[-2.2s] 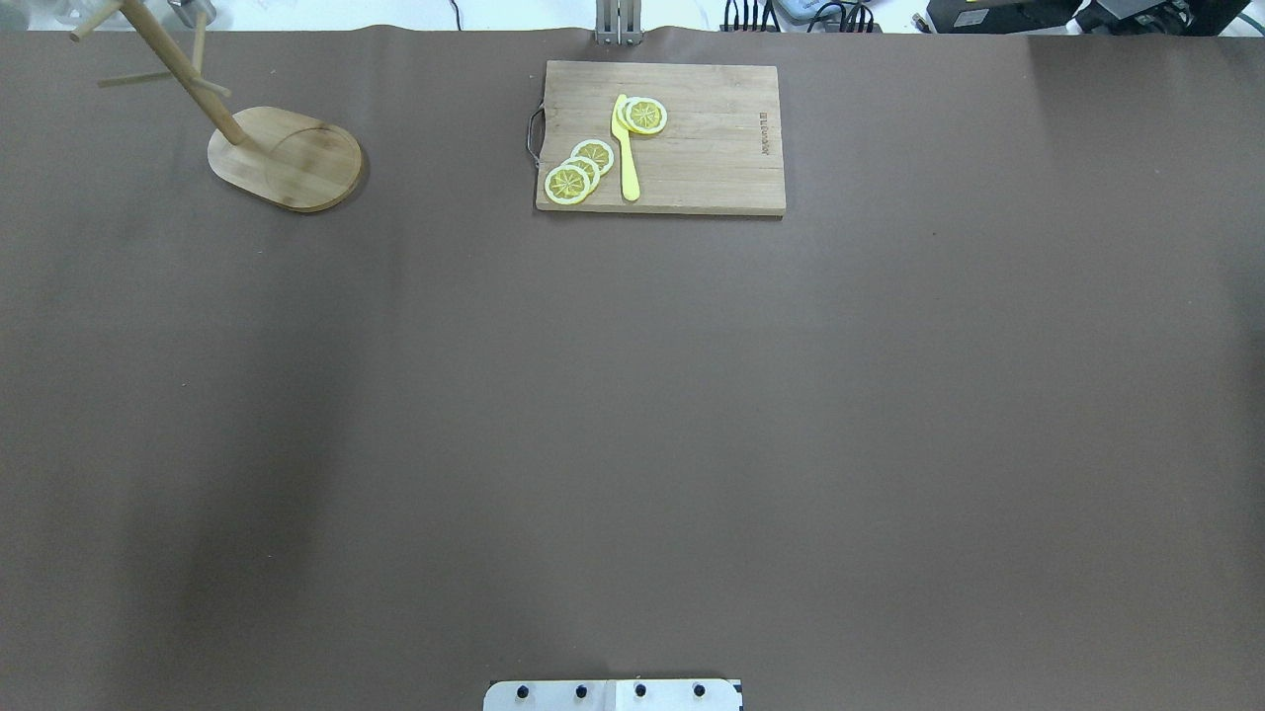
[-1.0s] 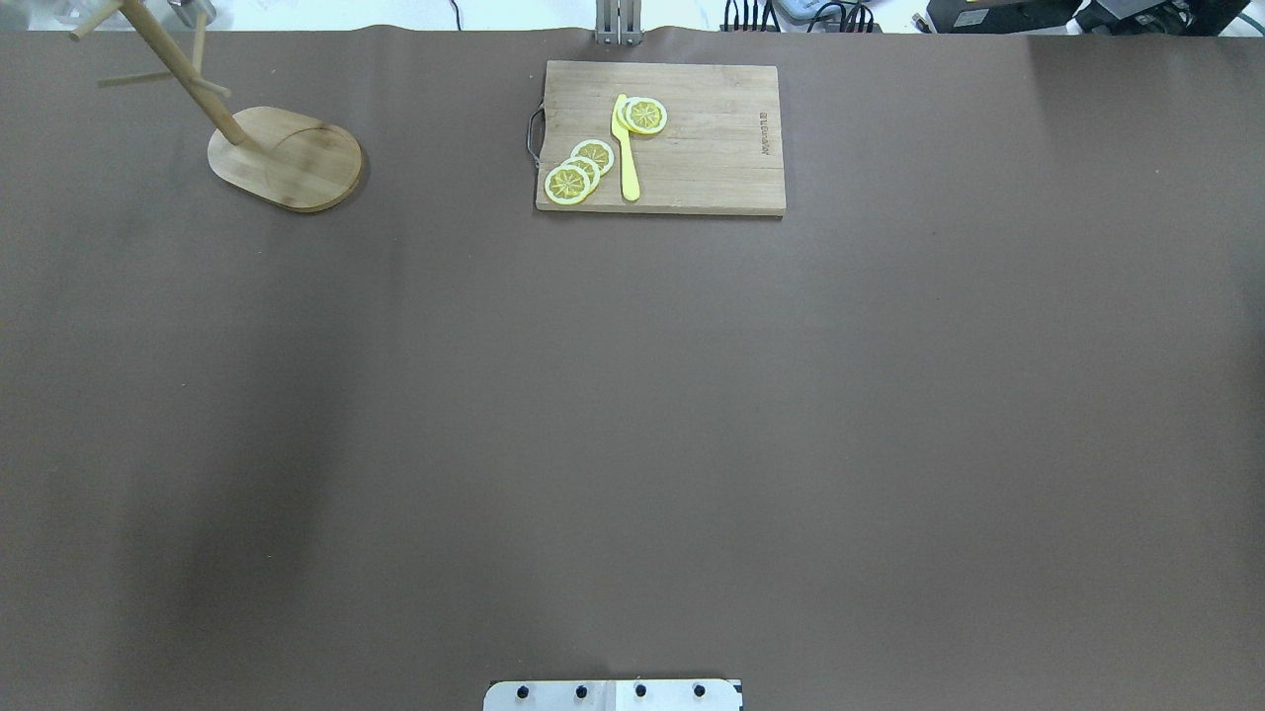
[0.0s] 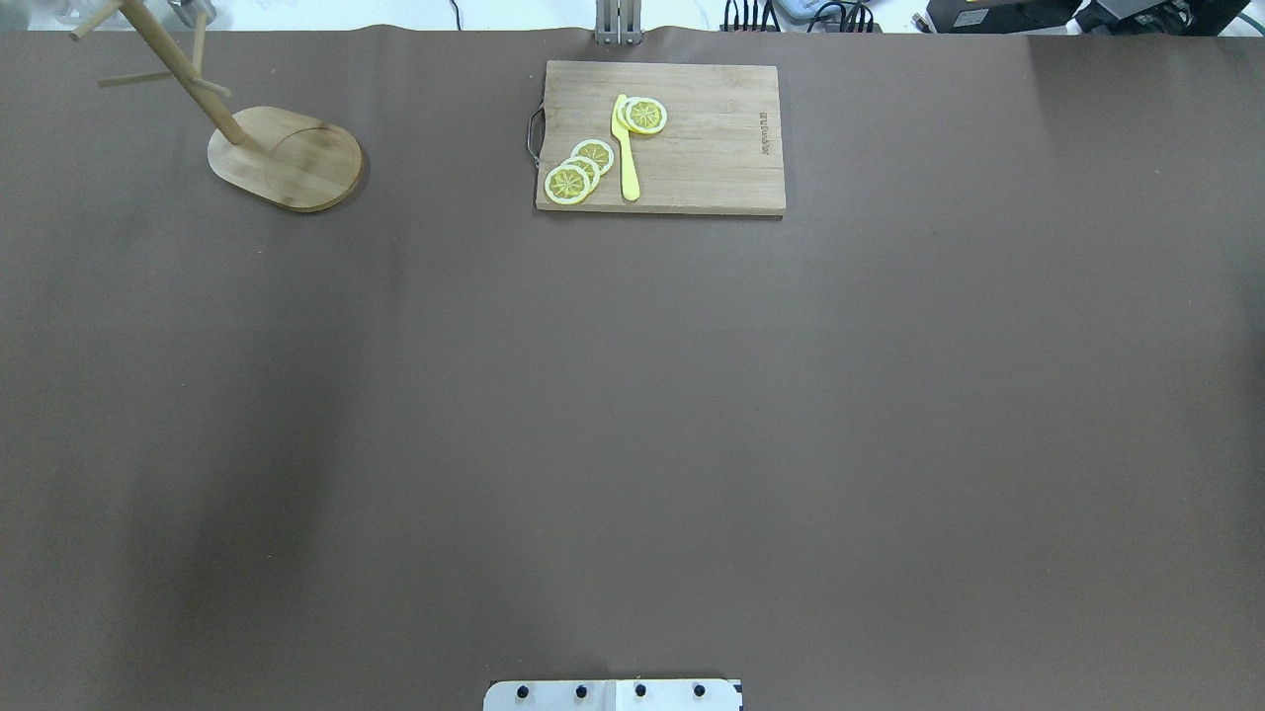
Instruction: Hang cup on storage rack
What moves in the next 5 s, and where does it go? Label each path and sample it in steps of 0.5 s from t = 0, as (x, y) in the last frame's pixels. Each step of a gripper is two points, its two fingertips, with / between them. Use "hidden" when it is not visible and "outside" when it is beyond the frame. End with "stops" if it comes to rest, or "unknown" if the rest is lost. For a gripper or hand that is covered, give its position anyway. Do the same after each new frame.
blue mug with yellow interior: hidden hidden hidden hidden (1226, 143) (1019, 153) (816, 224) (706, 262) (656, 276) (630, 293) (619, 308)
robot's right gripper: outside outside outside outside outside (1077, 142)/(1080, 144) (854, 234)/(857, 236) (742, 276)/(745, 279) (689, 292)/(692, 295) (658, 309)/(660, 312) (644, 324)/(648, 329)

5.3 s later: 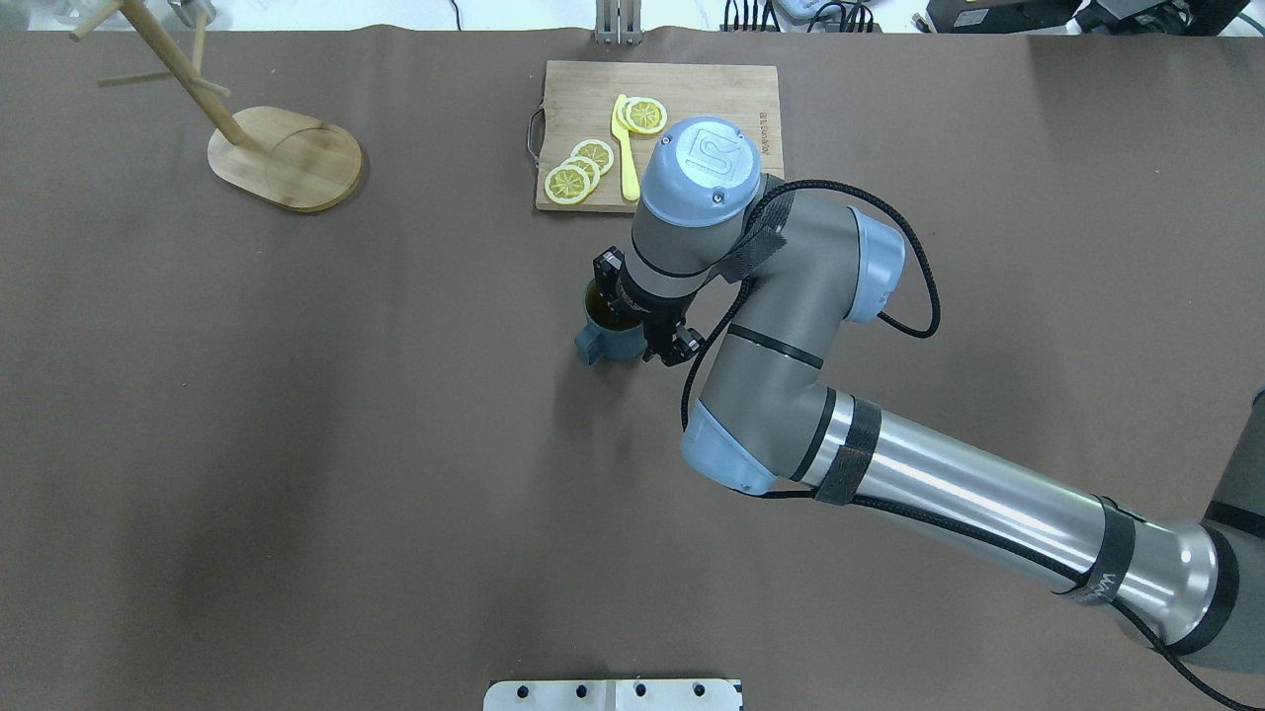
robot's left gripper: outside outside outside (11, 95)/(81, 132) (249, 145)/(310, 185) (397, 226)/(455, 263) (490, 324)/(543, 366) (545, 362)/(599, 403) (565, 340)/(619, 380) (559, 330)/(609, 368) (572, 340)/(601, 362)
robot's right gripper: (630, 322)/(654, 348) (607, 267)/(659, 325) (705, 219)/(763, 281) (830, 200)/(894, 254) (927, 197)/(994, 239) (984, 180)/(1054, 219) stops

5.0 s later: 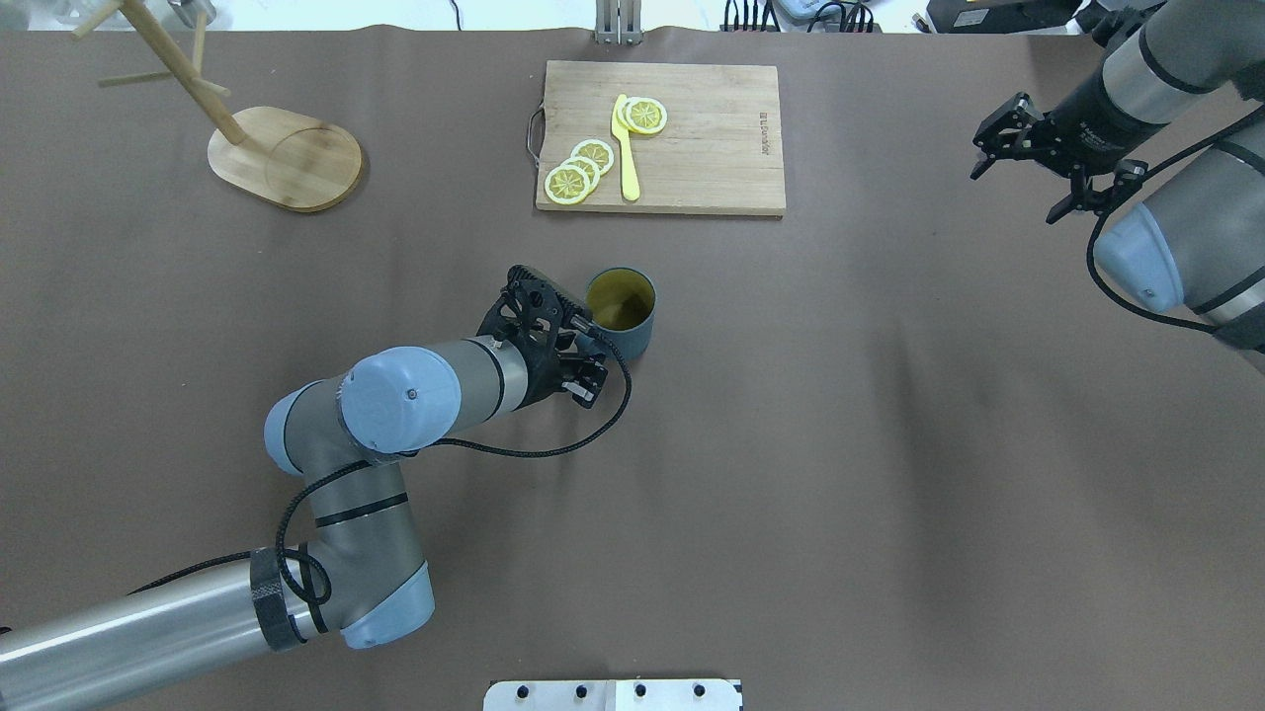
blue mug with yellow interior: (619, 316) (620, 311) (592, 236) (506, 113) (447, 47) hidden hidden hidden hidden hidden hidden
robot's left gripper: (571, 340)/(601, 362) (587, 343)/(602, 354) (572, 278)/(585, 285) (470, 140)/(484, 141) (401, 61)/(414, 54) outside outside outside outside outside outside
robot's right gripper: (979, 177)/(1048, 216) (979, 177)/(1048, 216) (981, 169)/(1050, 210) (981, 158)/(1050, 200) (981, 157)/(1050, 199) (979, 155)/(1049, 198) (976, 151)/(1045, 194) (974, 150)/(1044, 192) (970, 152)/(1040, 194) (964, 155)/(1034, 196) (960, 159)/(1031, 200)

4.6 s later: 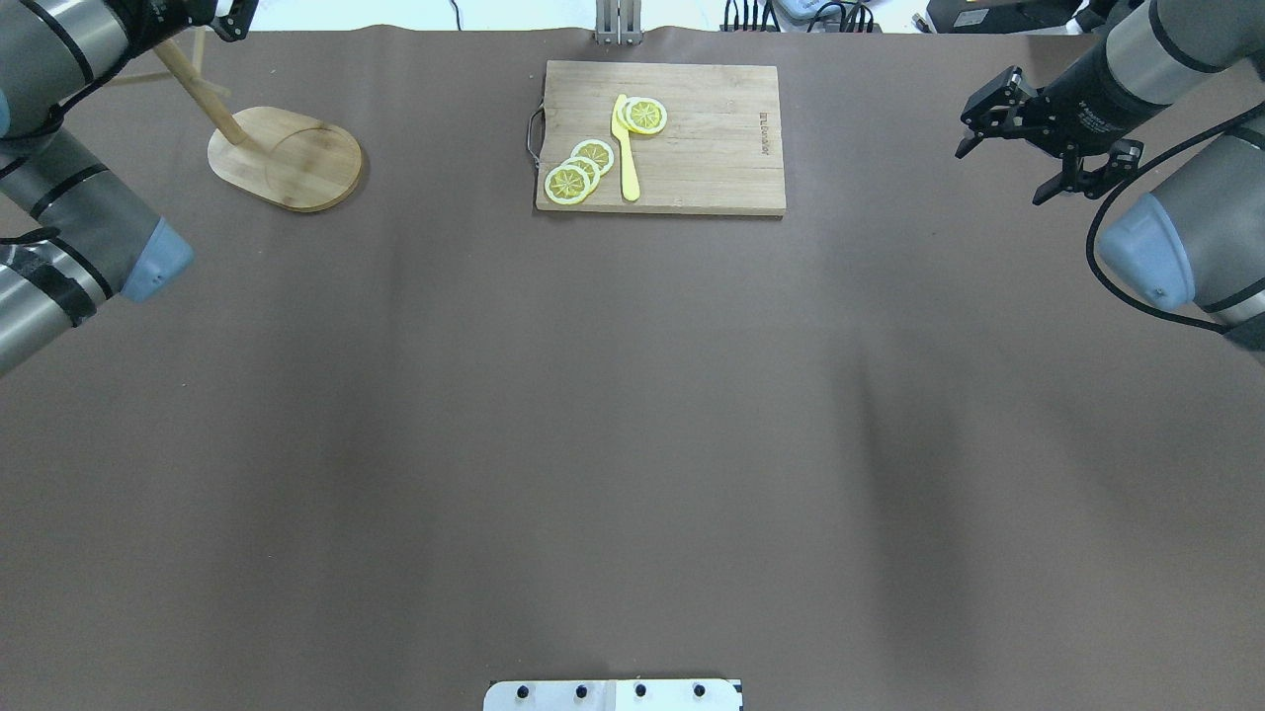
blue mug with yellow interior: hidden hidden hidden (223, 1) (213, 4) (201, 9) stops
robot's left gripper: outside outside outside outside (213, 9)/outside (214, 16)/outside (223, 43)/outside (151, 14)/outside outside outside outside
robot's right gripper: (963, 156)/(1033, 197) (960, 159)/(1030, 200) (957, 160)/(1028, 201) (952, 166)/(1023, 206) (951, 170)/(1022, 209) (952, 171)/(1024, 210) (951, 172)/(1022, 210) (952, 174)/(1023, 212) (959, 177)/(1031, 213) (1023, 166)/(1098, 193) (1143, 180)/(1223, 192)

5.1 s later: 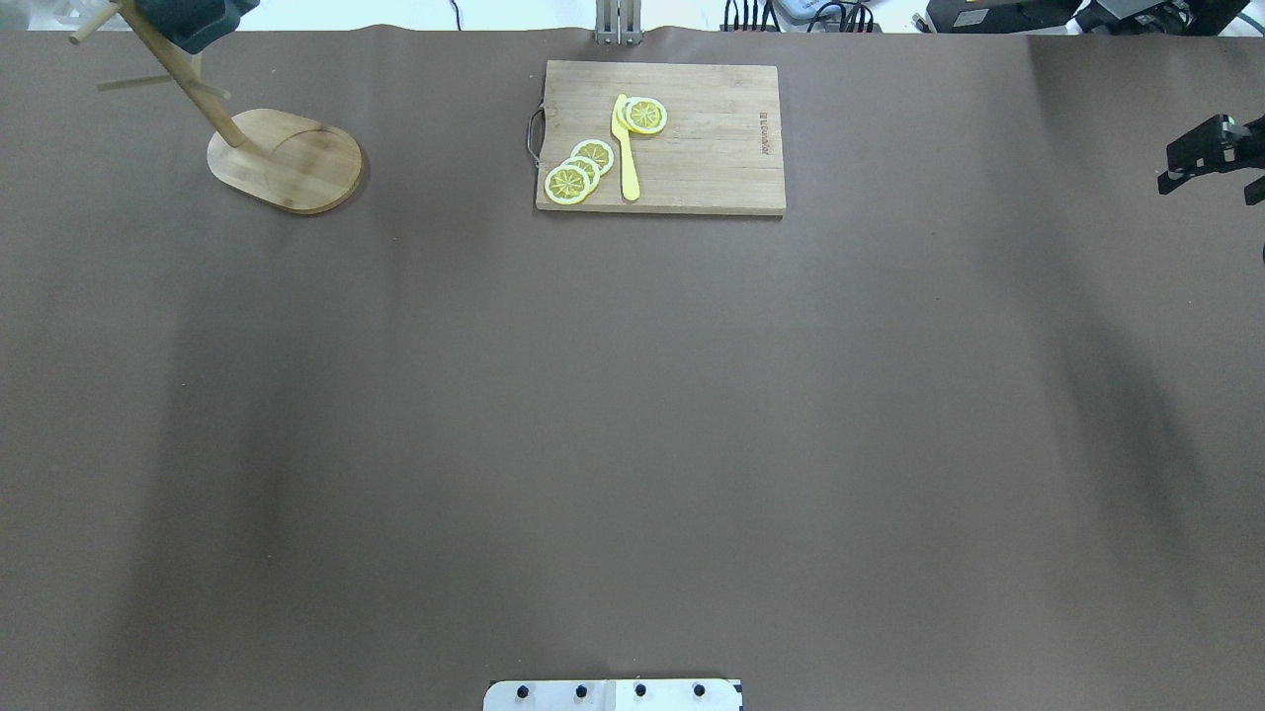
robot's right gripper: (1166, 187)/(1246, 197) (1259, 224)/outside outside outside outside outside outside outside outside outside outside

